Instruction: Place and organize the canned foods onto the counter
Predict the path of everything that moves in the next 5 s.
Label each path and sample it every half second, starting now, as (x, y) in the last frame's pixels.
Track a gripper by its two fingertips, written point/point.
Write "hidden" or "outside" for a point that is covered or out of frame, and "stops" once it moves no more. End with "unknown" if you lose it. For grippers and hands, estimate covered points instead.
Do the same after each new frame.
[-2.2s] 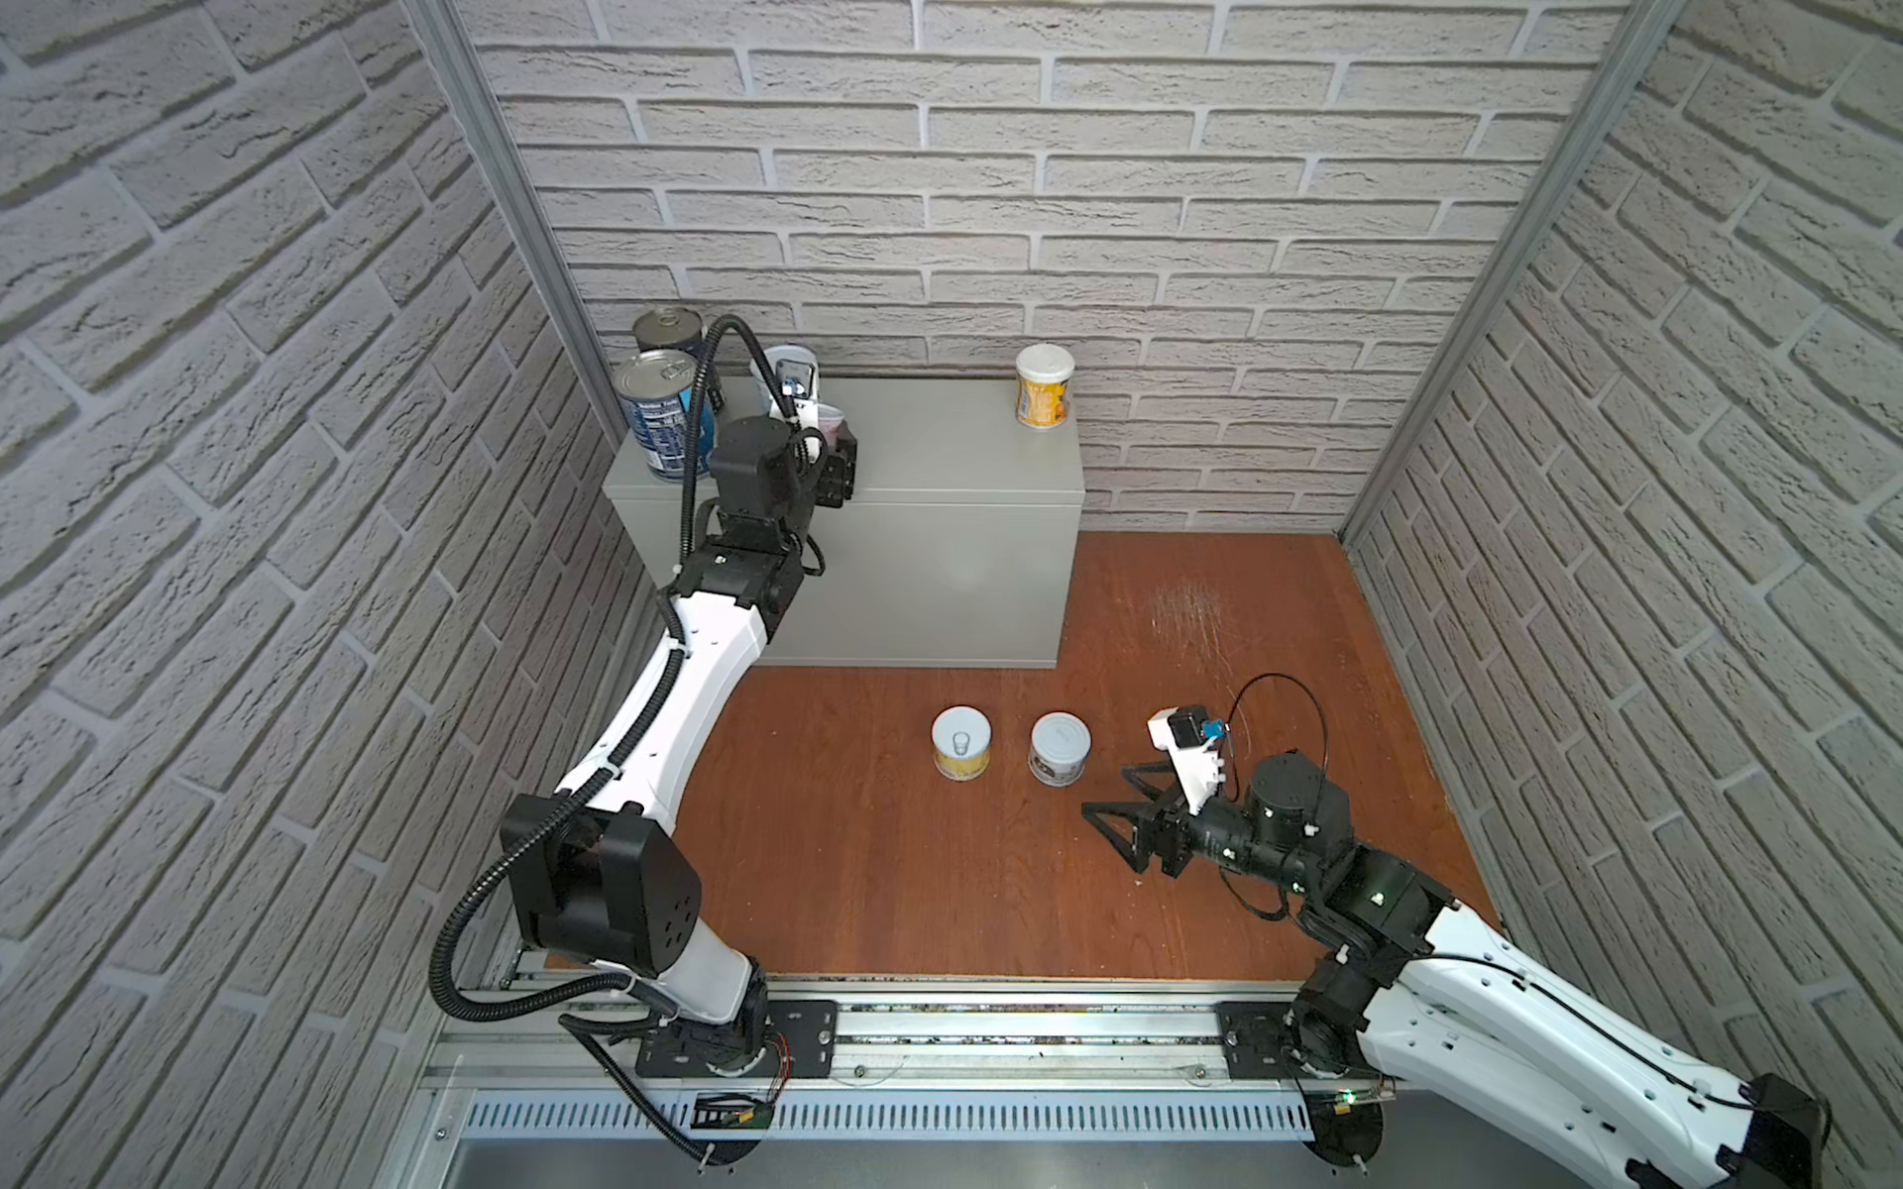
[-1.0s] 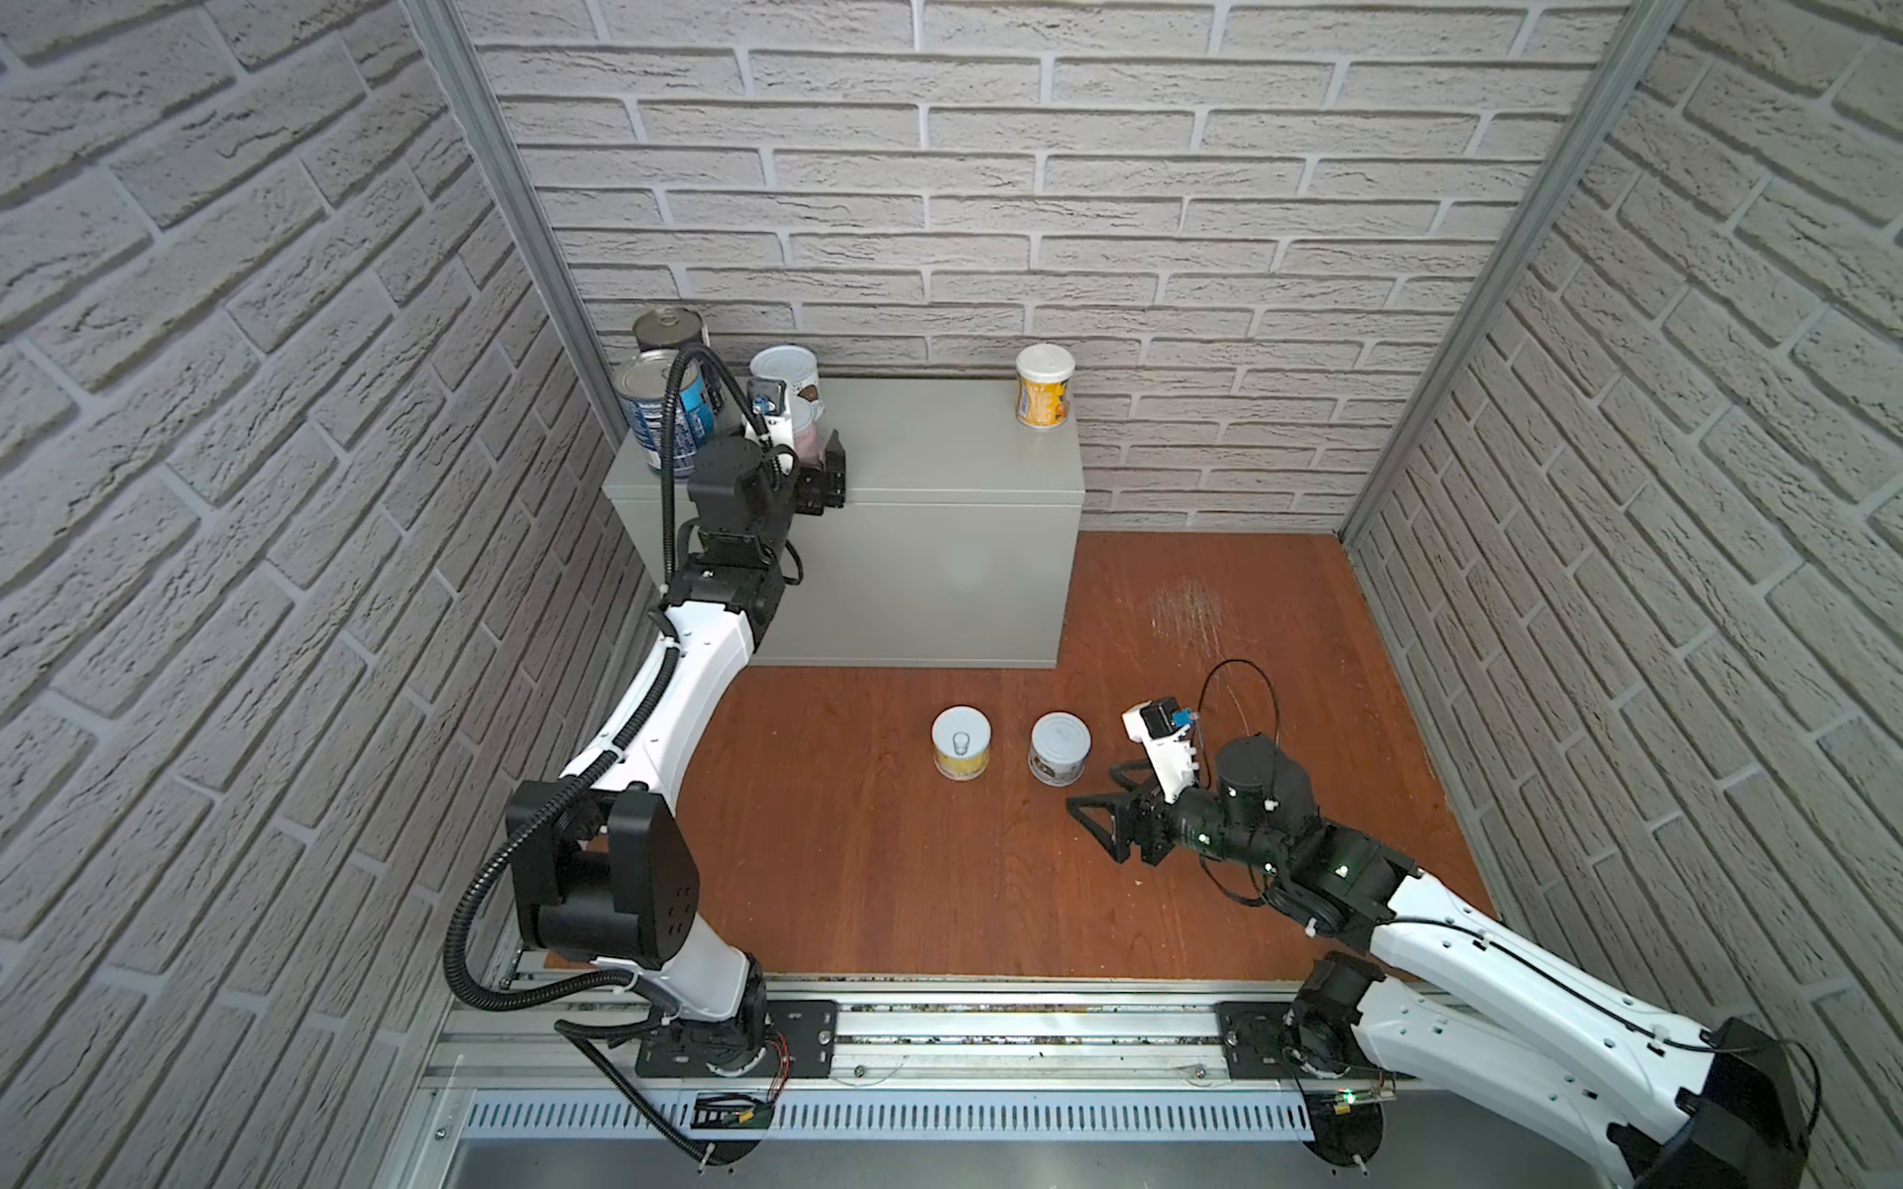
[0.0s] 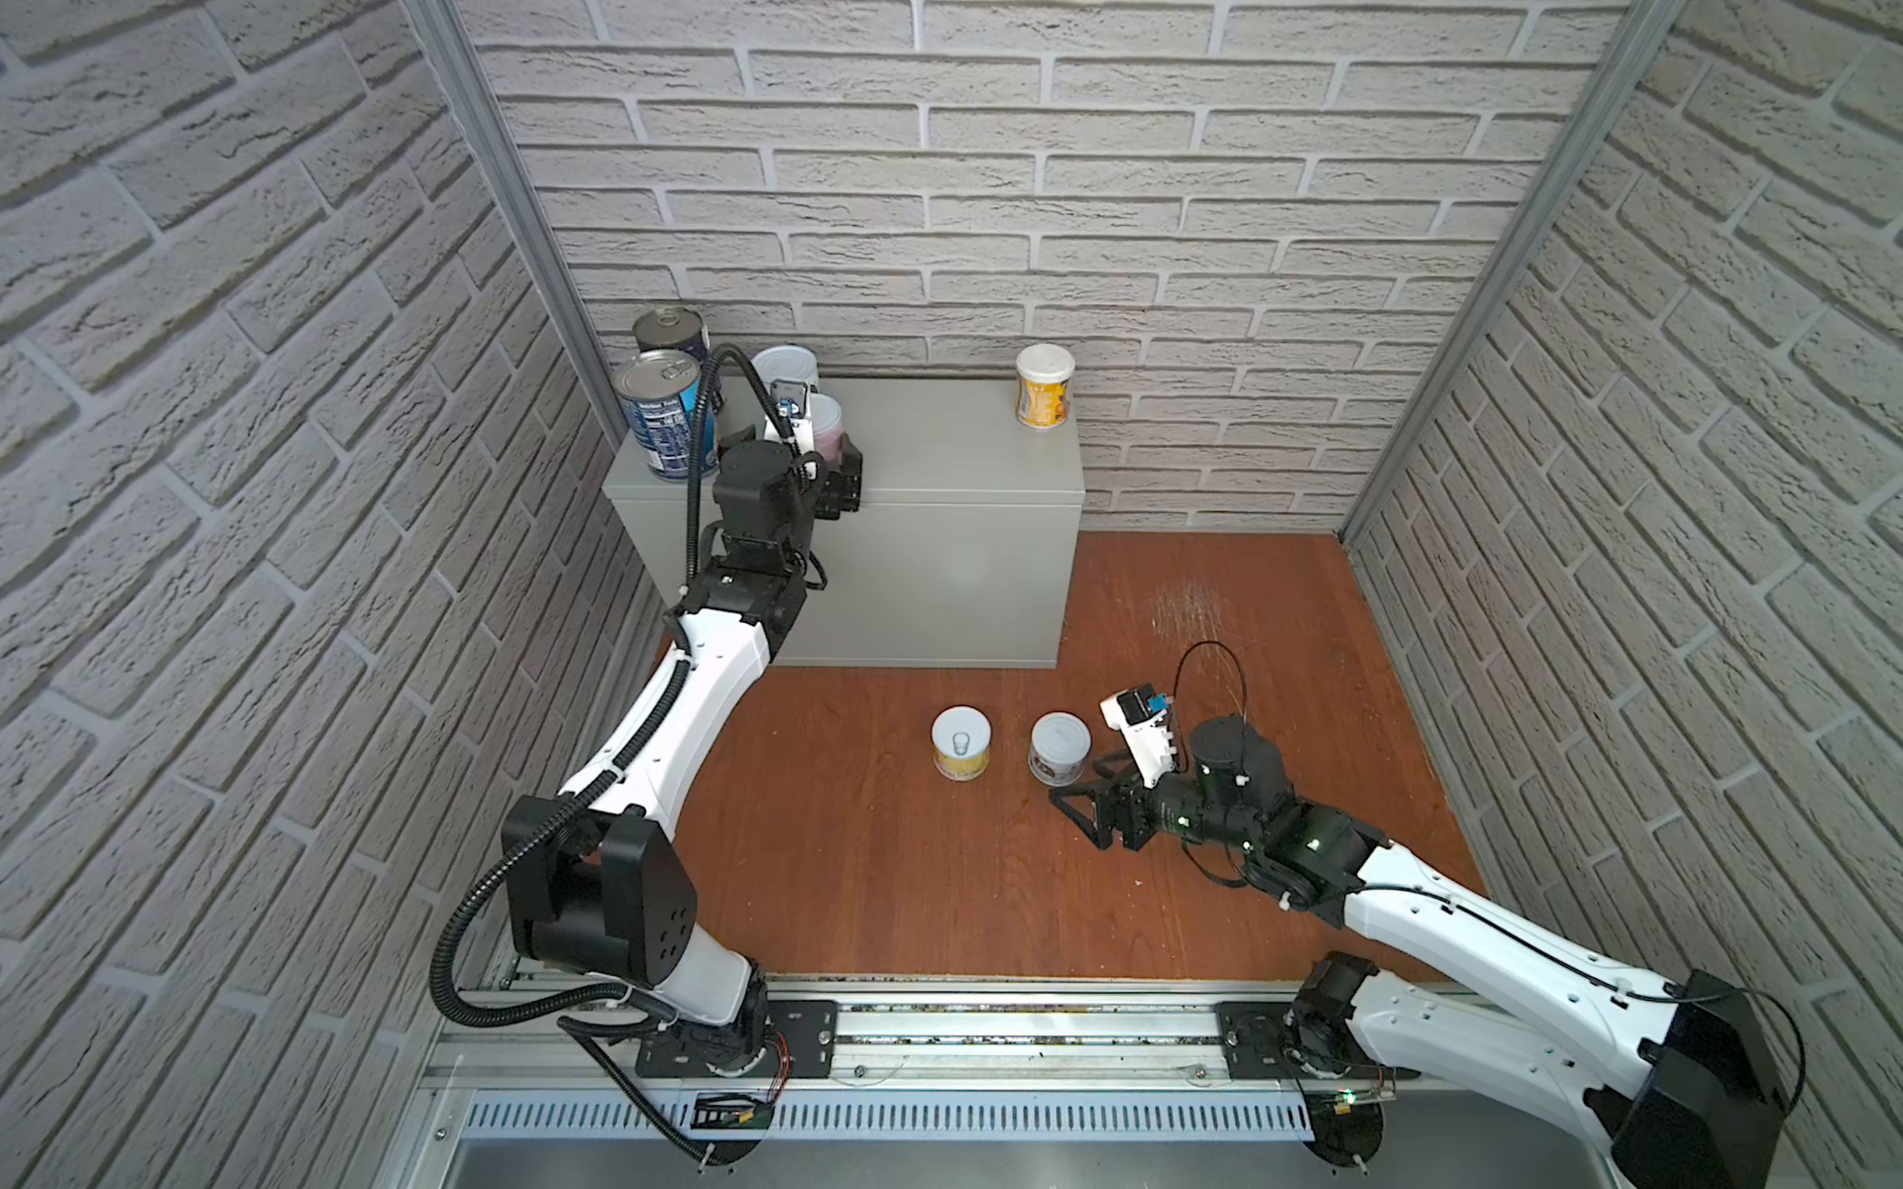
left gripper: (755, 431)/(853, 434) (743, 434)/(844, 431) (738, 489)/(842, 486) (733, 545)/(839, 542) (724, 611)/(827, 605) (701, 707)/(809, 692) (722, 740)/(827, 732) (723, 743)/(830, 737) (728, 749)/(836, 743) (732, 749)/(838, 746) (767, 754)/(864, 757)
right gripper: (1050, 794)/(1094, 761) (1044, 779)/(1088, 746) (1052, 773)/(1096, 746) (1060, 768)/(1105, 746) (1038, 760)/(1087, 737) (979, 756)/(1020, 734) (952, 748)/(993, 727) stops

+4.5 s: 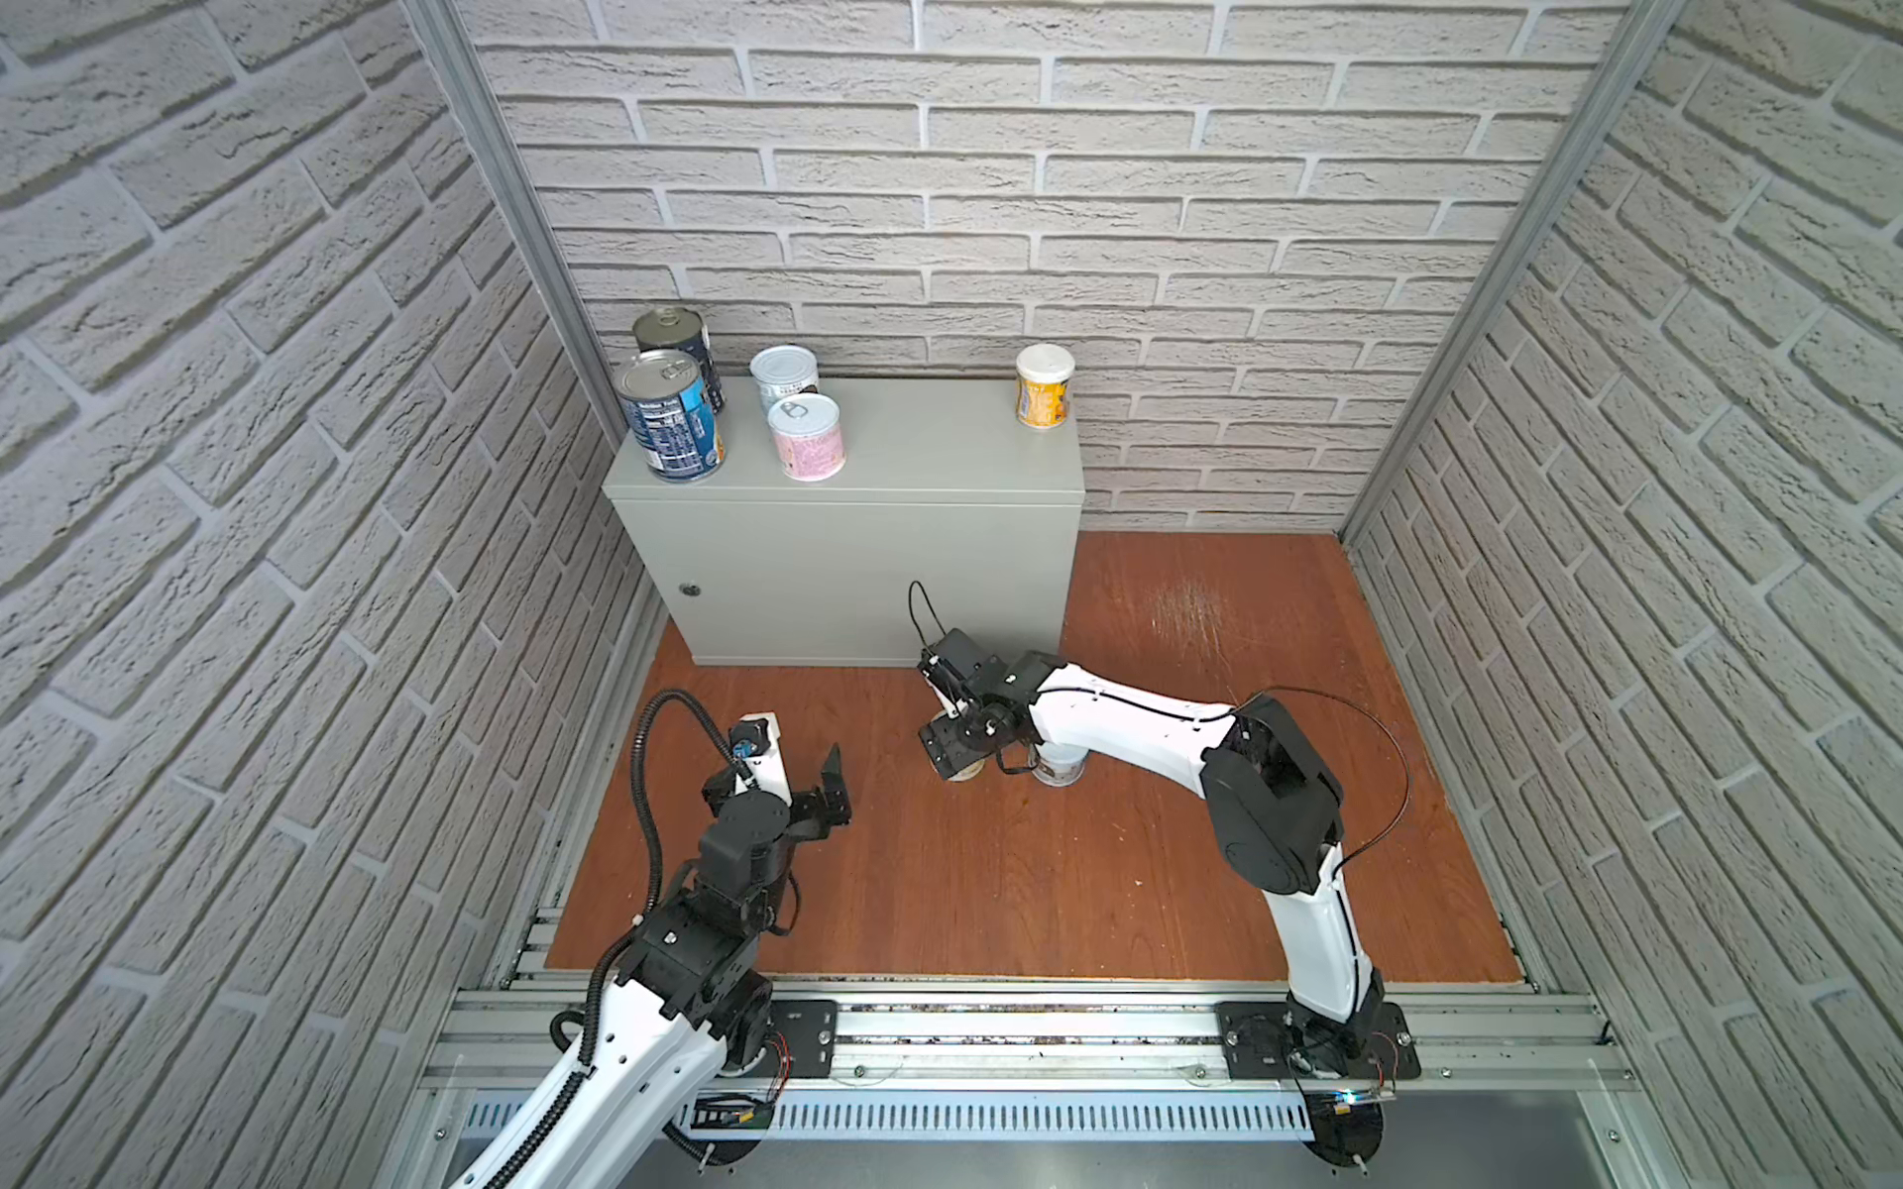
yellow pull-tab can: (960, 743) (963, 743) (966, 743) (978, 734) (984, 748) (994, 759) (995, 764) (992, 765) (989, 766) (981, 764) (966, 758)
left gripper: (732, 749)/(838, 746) (767, 754)/(864, 757) (803, 758)/(889, 767) (859, 767)/(937, 785) (940, 772)/(990, 809) (966, 754)/(1006, 797) (979, 749)/(1023, 796) (981, 746)/(1021, 793) (983, 744)/(1020, 789) (975, 740)/(1011, 785) (955, 734)/(996, 776)
right gripper: (934, 758)/(984, 731) (940, 752)/(989, 731) (946, 746)/(993, 731) (966, 740)/(996, 710) (975, 752)/(1001, 719) (988, 765)/(1009, 729) (990, 771)/(1010, 734) (987, 774)/(1007, 736) (985, 777)/(1003, 737) (978, 779)/(996, 734) (966, 773)/(987, 731)

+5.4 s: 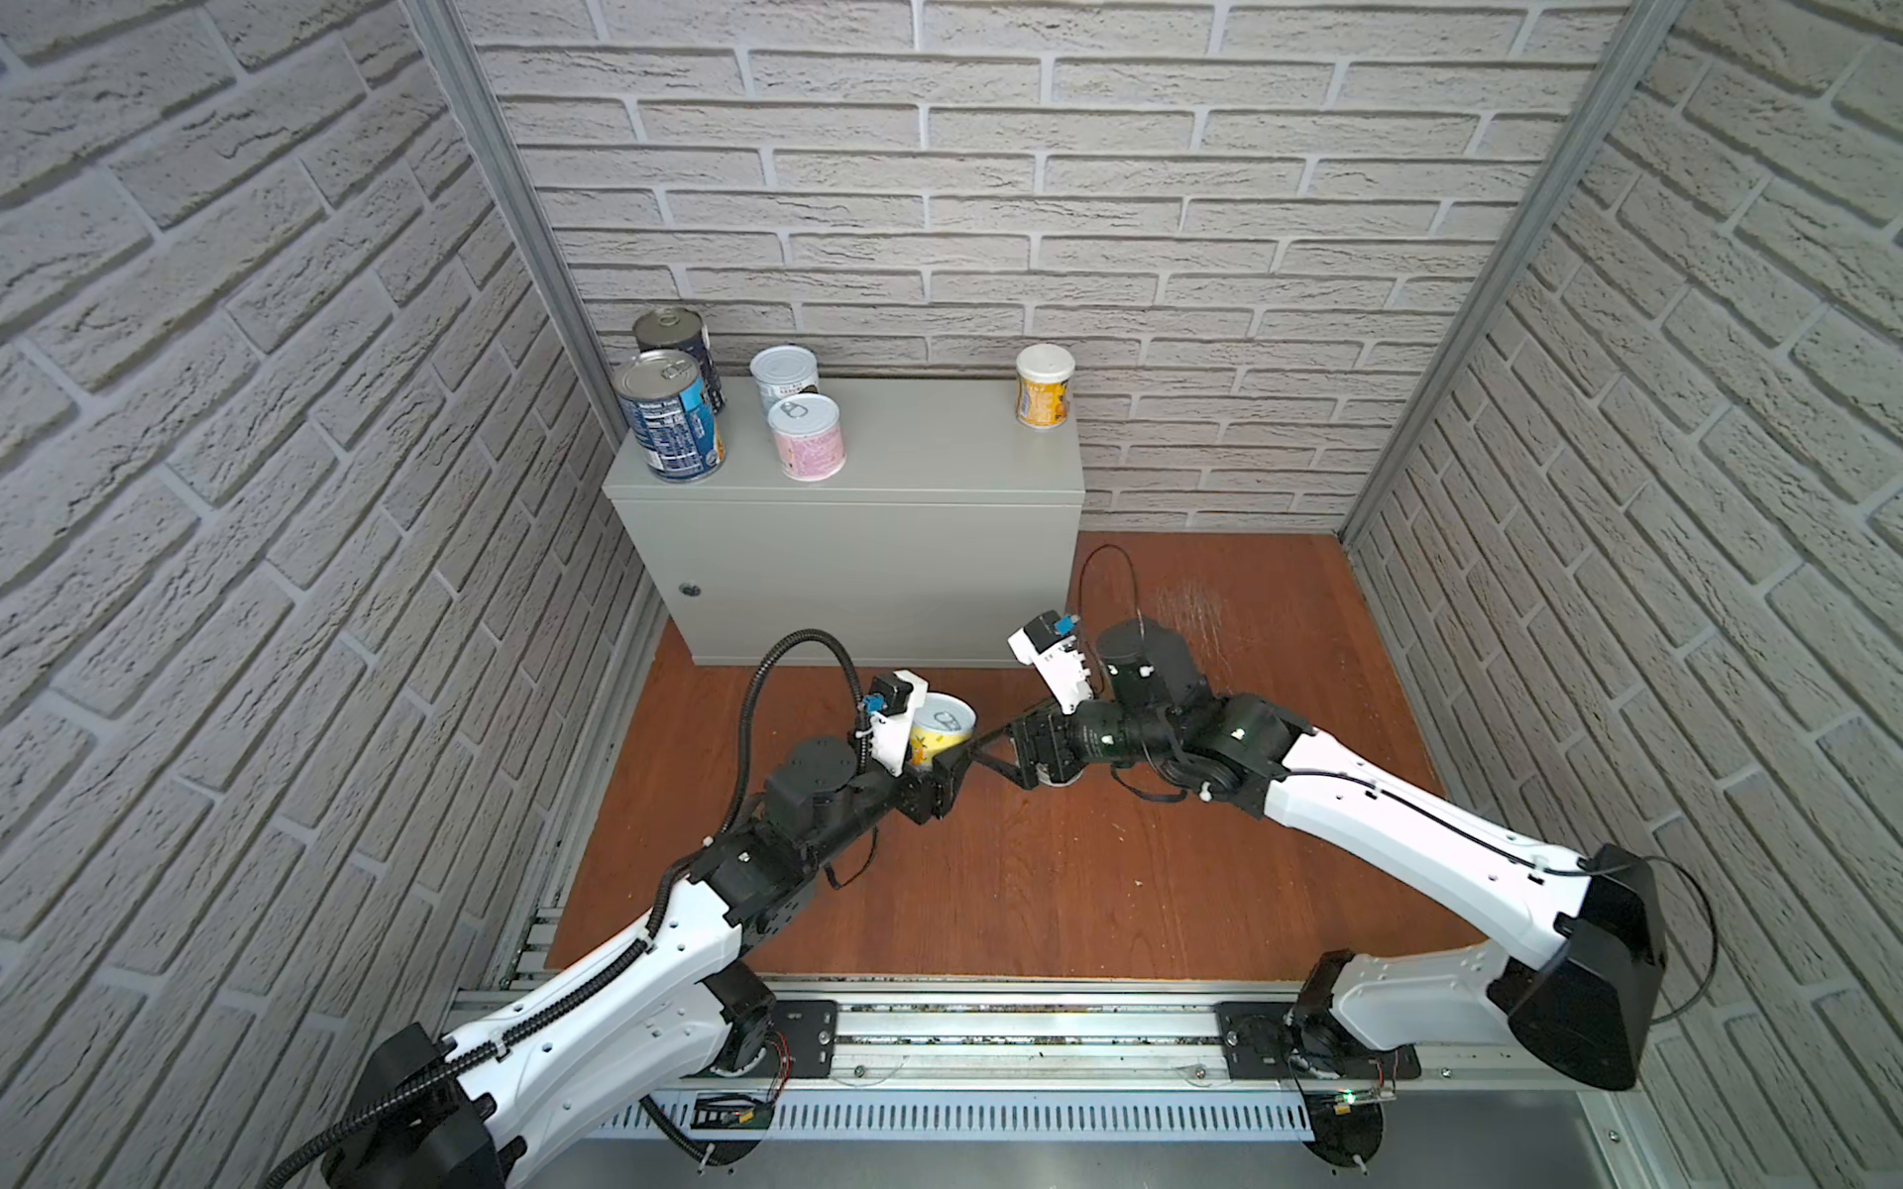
yellow pull-tab can: (940, 731) (937, 707) (960, 645) (1005, 556) (1007, 471) (978, 408) (944, 399) (927, 402) stops
left gripper: (913, 728)/(972, 752) (904, 704)/(975, 716) (928, 639)/(1002, 651) (972, 550)/(1044, 562) (972, 465)/(1046, 477) (945, 406)/(1013, 416) (911, 398)/(977, 399) (892, 395)/(961, 390) (886, 386)/(963, 378) (891, 391)/(978, 390) (896, 397)/(985, 401)
right gripper: (972, 755)/(1014, 722) (1008, 776)/(1056, 740) (1050, 797)/(1097, 761) (1088, 814)/(1133, 770) (1090, 819)/(1135, 774) (1088, 817)/(1136, 776) (1088, 815)/(1136, 776) (1090, 814)/(1137, 775) (1094, 811)/(1139, 773) (1097, 811)/(1146, 775) (1107, 813)/(1160, 782)

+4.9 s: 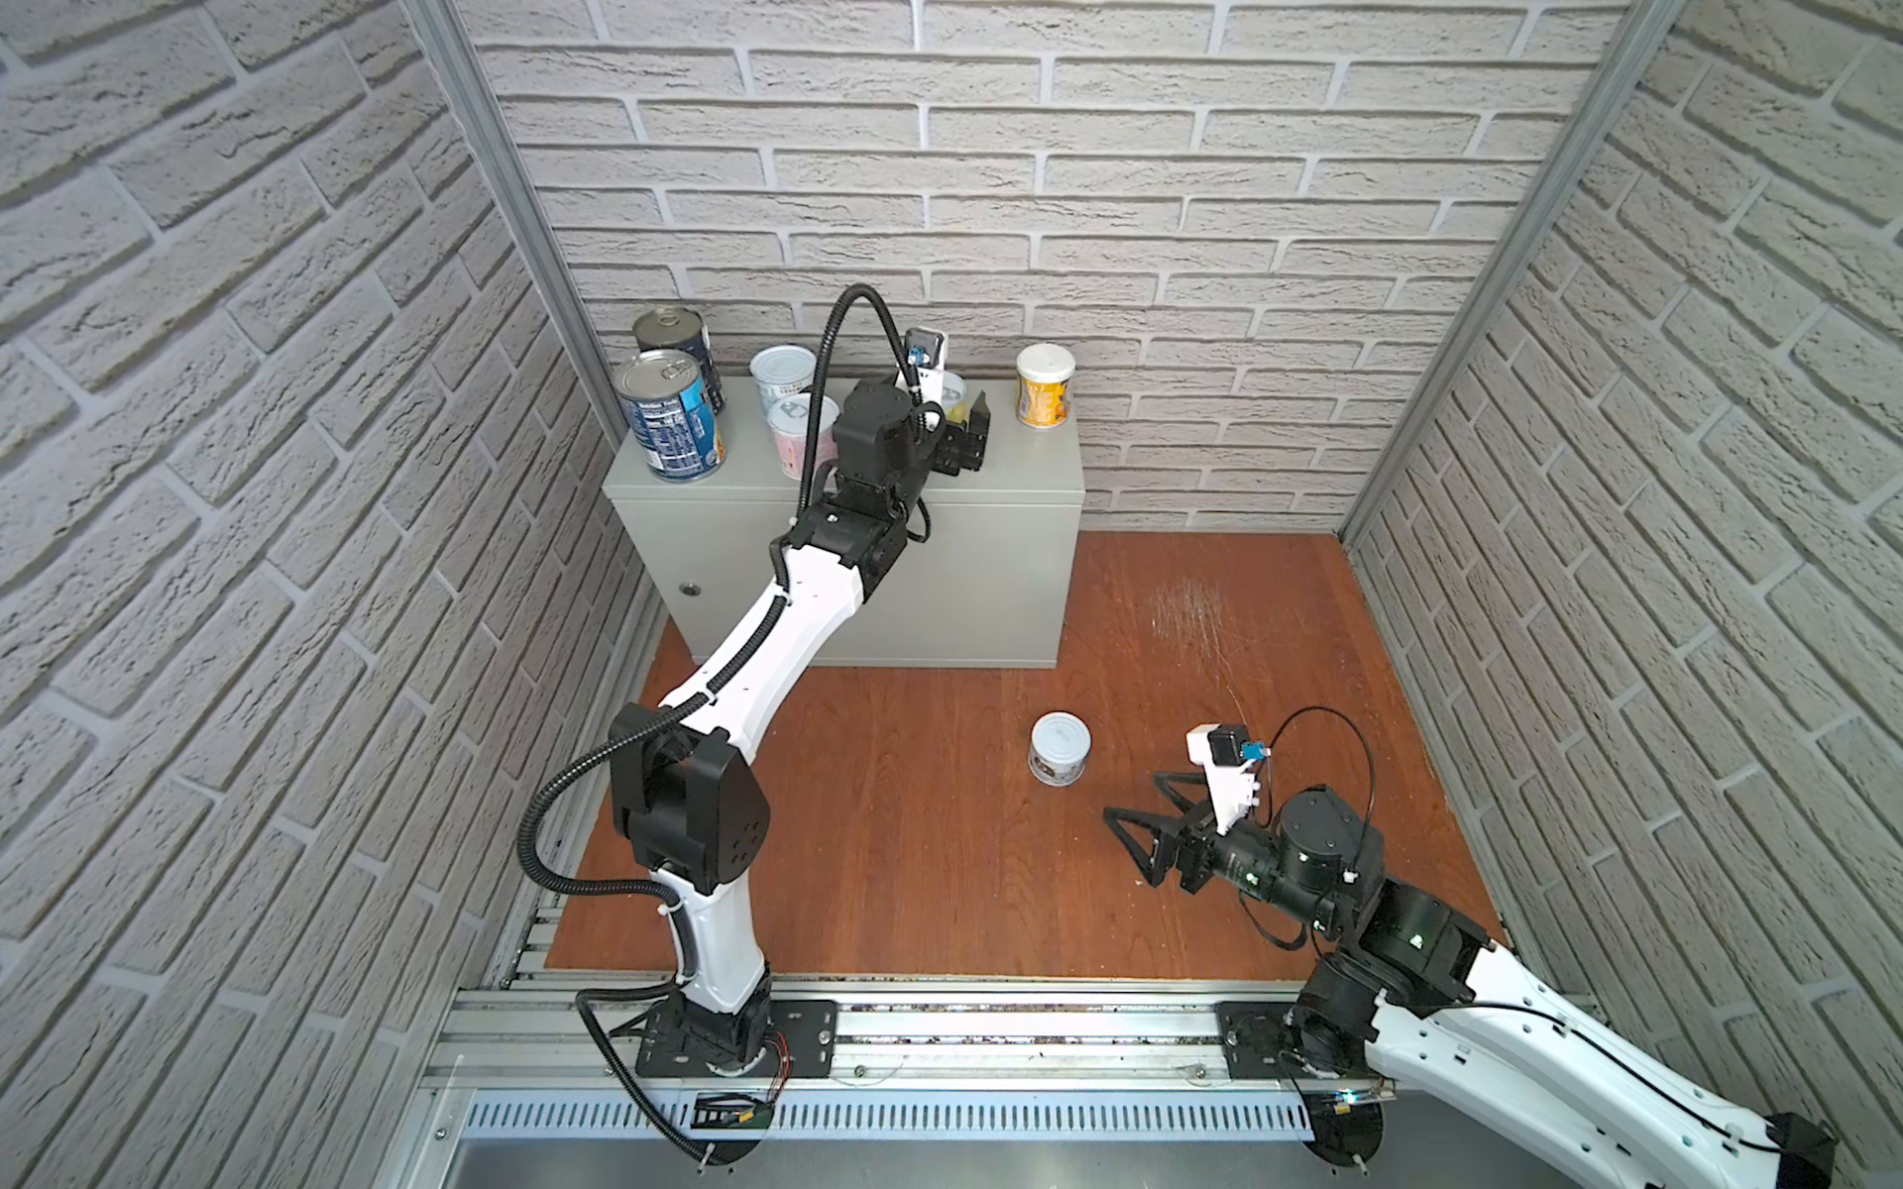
white can with printed label: (1059, 749) (1059, 749) (1059, 749) (1059, 749) (1059, 749) (1059, 749) (1059, 749) (1055, 749) (1016, 743) (976, 738) (968, 745)
left gripper: (895, 395)/(984, 398) (898, 404)/(990, 413) (898, 526)/(978, 535) (969, 666)/(1026, 687) (1038, 728)/(1097, 737) (1038, 746)/(1103, 758) (1034, 746)/(1096, 760) (1028, 746)/(1088, 759) (991, 735)/(1044, 747) (965, 718)/(996, 741) (970, 717)/(975, 754)
right gripper: (1103, 811)/(1154, 779) (1121, 817)/(1183, 794) (1127, 817)/(1192, 794) (1121, 820)/(1186, 797) (1133, 823)/(1198, 800) (1145, 826)/(1210, 803) (1141, 826)/(1206, 804) (1134, 826)/(1197, 811) (1110, 822)/(1168, 821) (1066, 823)/(1121, 823) (1012, 812)/(1066, 816)

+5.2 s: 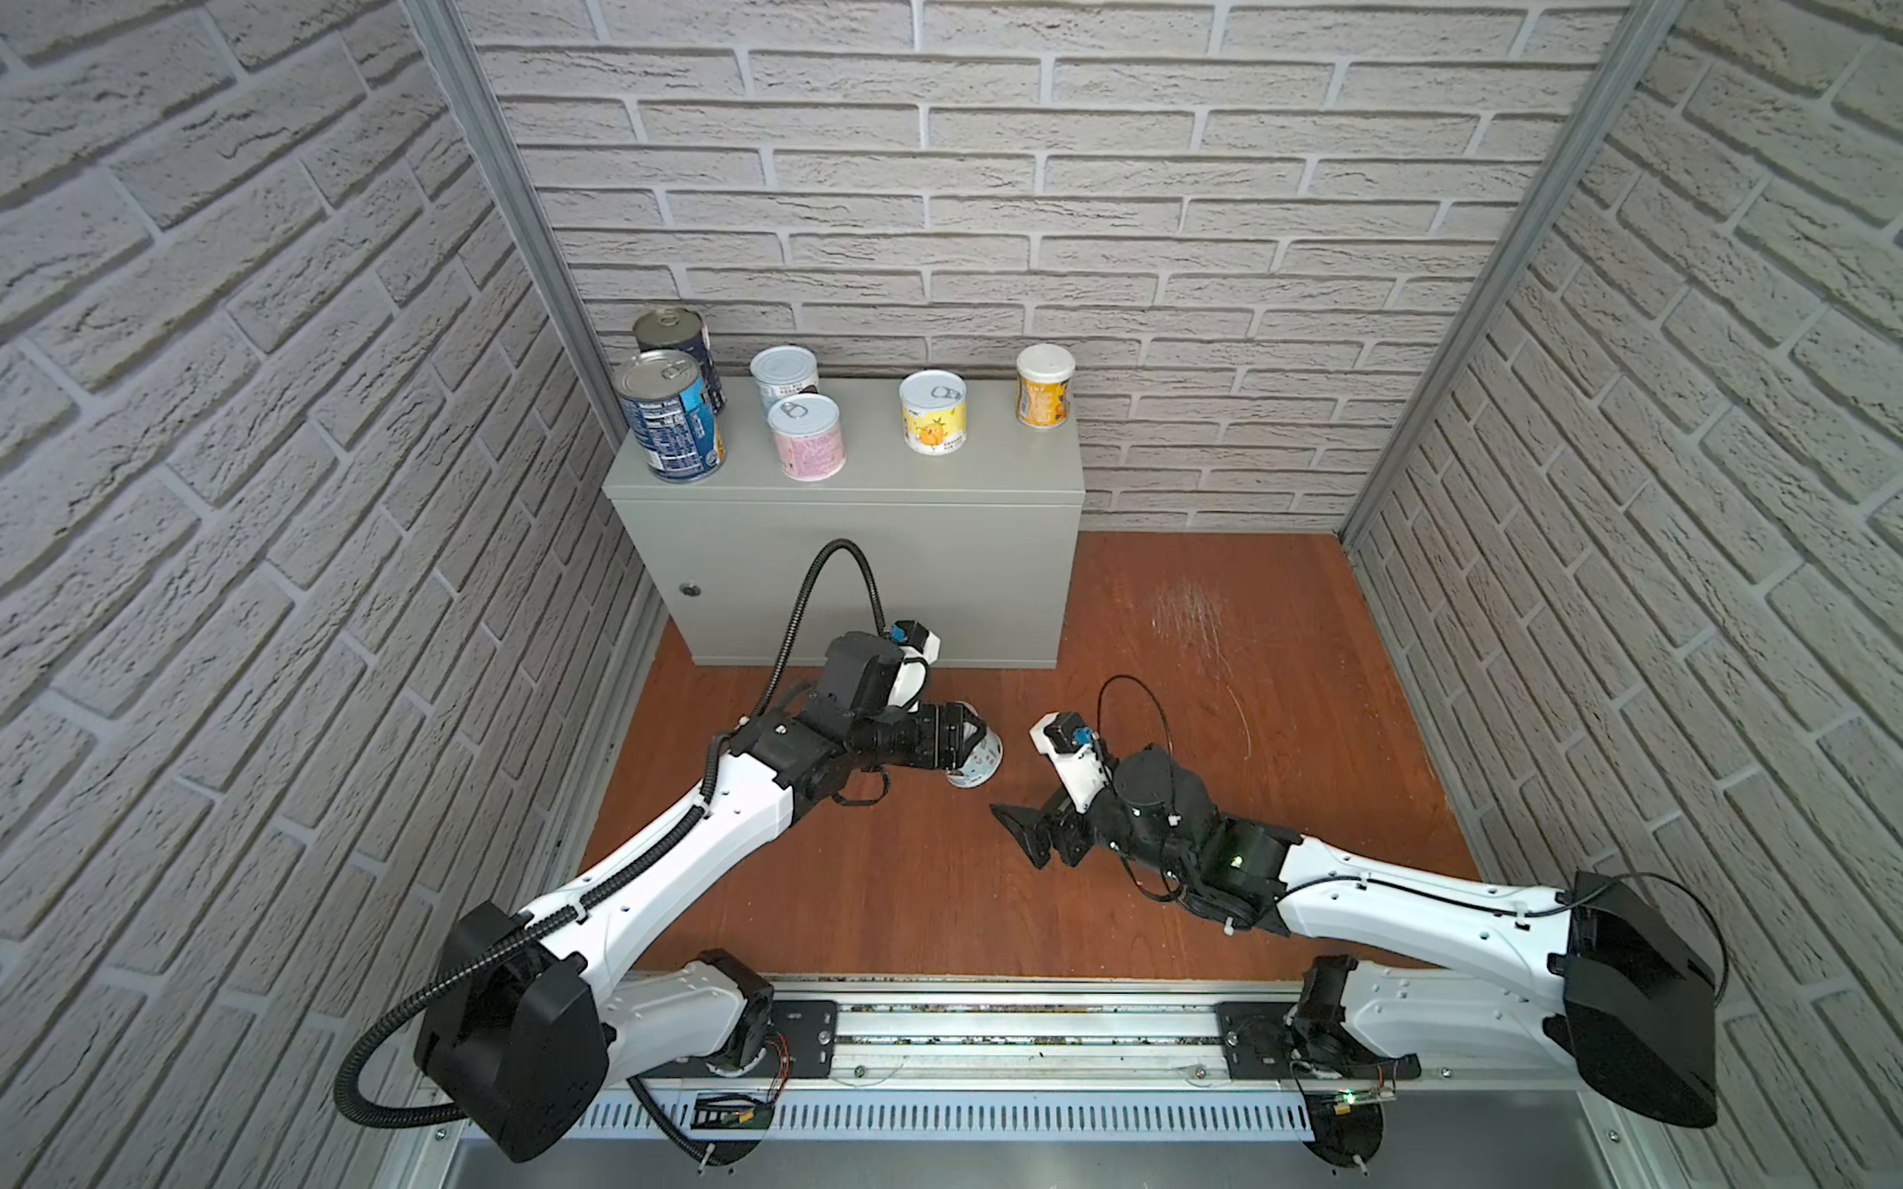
white can with printed label: (969, 749) (974, 760) (980, 766) (984, 767) (984, 767) (984, 767) (984, 769) (996, 764) (1014, 758) (1011, 713) (1020, 618)
left gripper: (975, 719)/(969, 761) (980, 730)/(974, 773) (983, 736)/(978, 780) (984, 732)/(978, 779) (984, 722)/(978, 776) (987, 712)/(981, 769) (980, 708)/(967, 750) (943, 710)/(919, 758) (898, 746)/(877, 800) (877, 764)/(856, 823) (853, 782)/(826, 859)
right gripper: (990, 806)/(1044, 811) (966, 800)/(1019, 788) (956, 792)/(1010, 768) (952, 783)/(1008, 756) (951, 782)/(1008, 755) (951, 782)/(1008, 755) (954, 784)/(1010, 757) (966, 779)/(1023, 752) (987, 773)/(1044, 746) (981, 728)/(1044, 704) (983, 629)/(1055, 612)

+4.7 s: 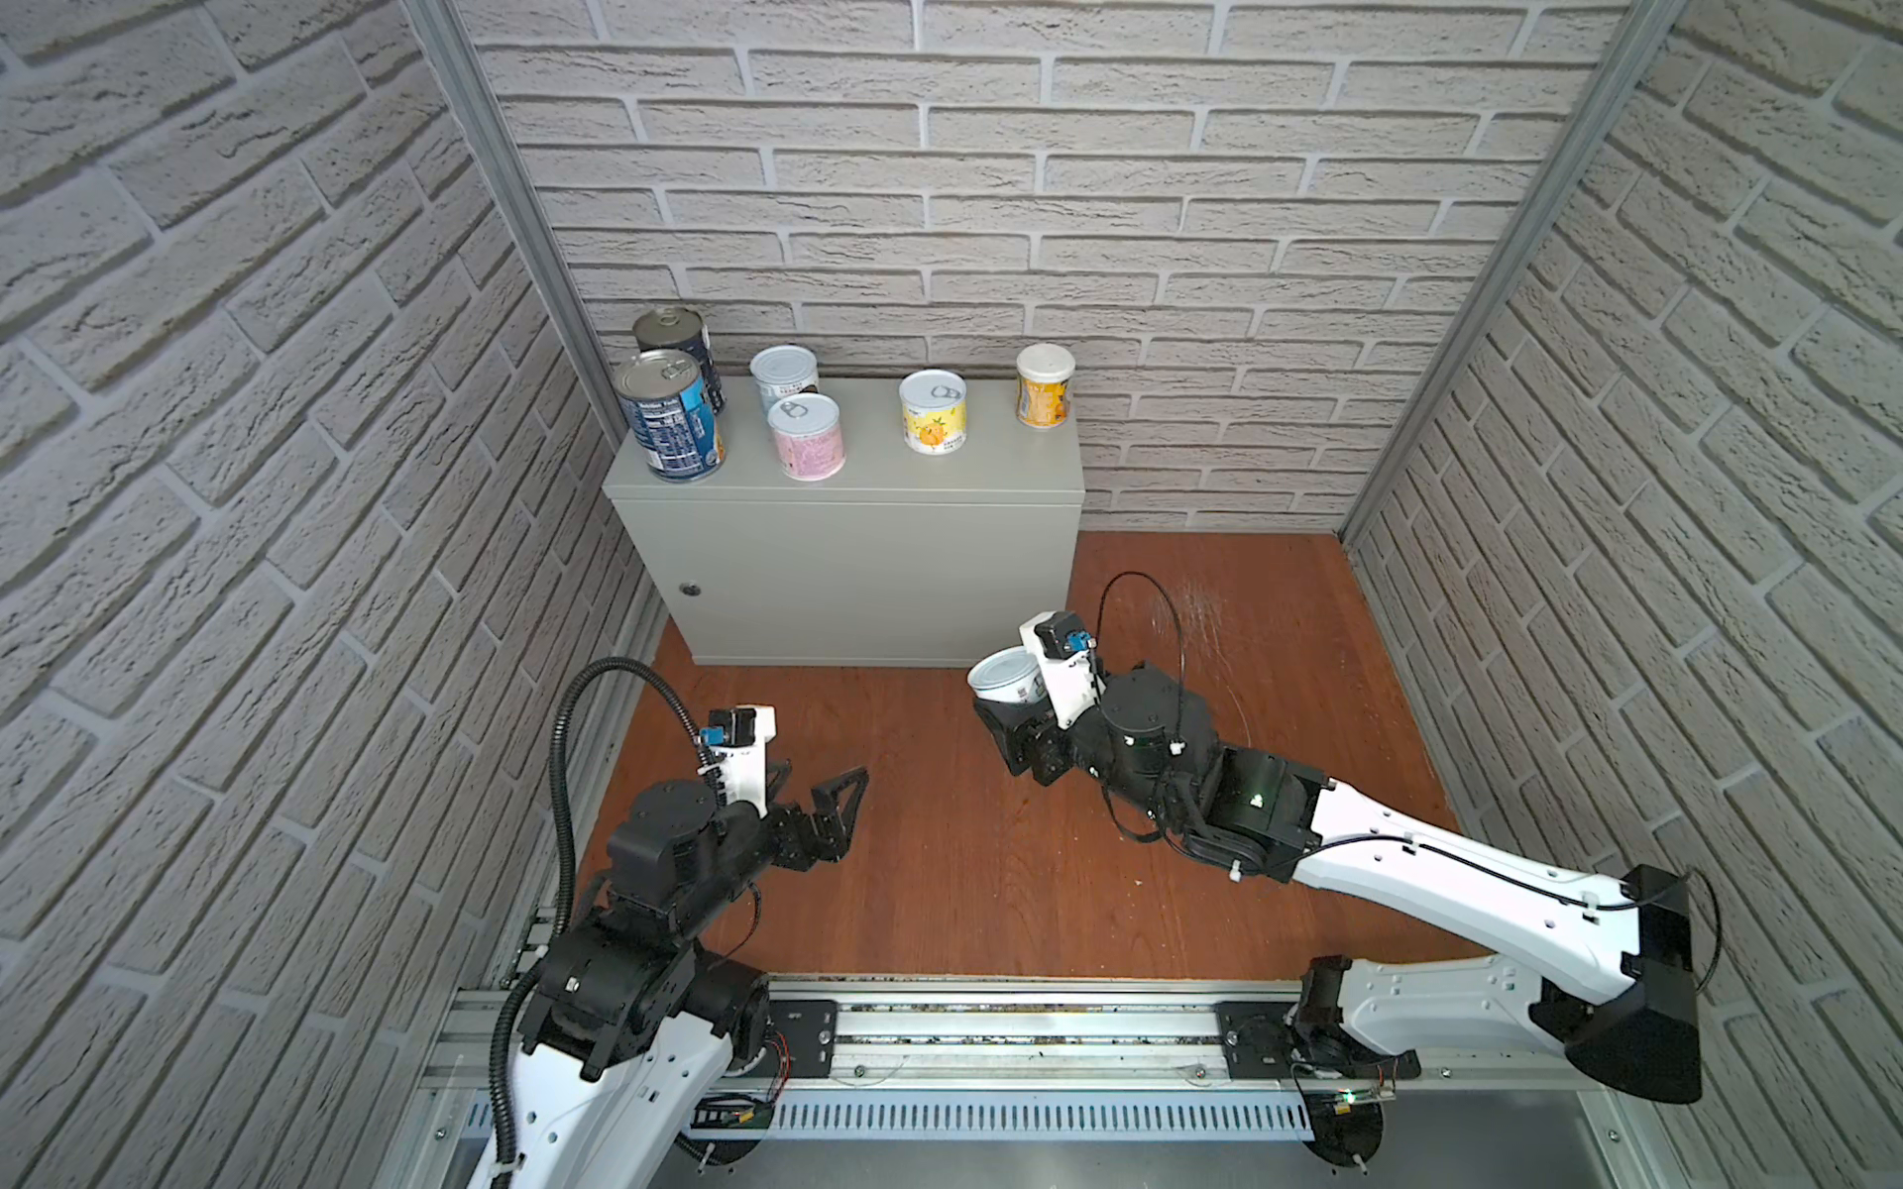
white can with printed label: (1008, 690) (1028, 565) (1037, 475) (1032, 447) stops
left gripper: (865, 770)/(842, 841) (847, 788)/(818, 868) (847, 788)/(818, 868) (849, 788)/(820, 868) (848, 788)/(819, 868) (844, 788)/(818, 868) (846, 788)/(819, 868) (850, 788)/(821, 868) (861, 771)/(833, 846) (810, 745)/(827, 768) (745, 720)/(787, 723)
right gripper: (975, 704)/(1041, 681) (989, 573)/(1064, 560) (998, 479)/(1078, 475) (995, 448)/(1070, 449) (996, 437)/(1066, 440) (995, 443)/(1072, 444) (1013, 459)/(1095, 461) (1061, 482)/(1136, 487) (1173, 586)/(1248, 594) (1232, 677)/(1319, 688) (1215, 698)/(1296, 701)

